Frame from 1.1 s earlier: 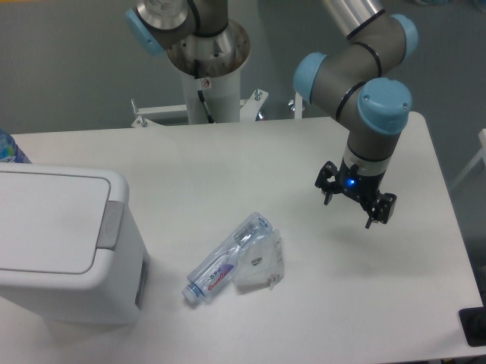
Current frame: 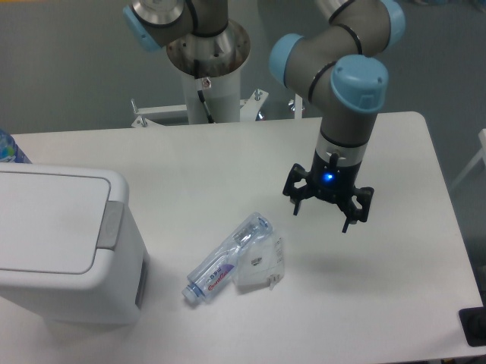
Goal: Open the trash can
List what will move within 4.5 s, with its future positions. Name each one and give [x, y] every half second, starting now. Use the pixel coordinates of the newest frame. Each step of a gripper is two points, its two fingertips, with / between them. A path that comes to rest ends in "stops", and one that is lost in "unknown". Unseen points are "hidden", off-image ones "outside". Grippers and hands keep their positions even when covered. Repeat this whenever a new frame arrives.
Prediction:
white trash can lid: [50, 222] [50, 222] [50, 222] [50, 222] [50, 222] [11, 190] hidden hidden hidden hidden
gripper: [343, 228]/[298, 212] [304, 244]/[252, 234] [239, 255]/[180, 247] [191, 252]/[131, 241] [175, 245]/[117, 233] [174, 245]/[116, 233] [185, 242]/[125, 231] [295, 251]/[241, 245] [372, 243]/[324, 228] [390, 234]/[349, 212]

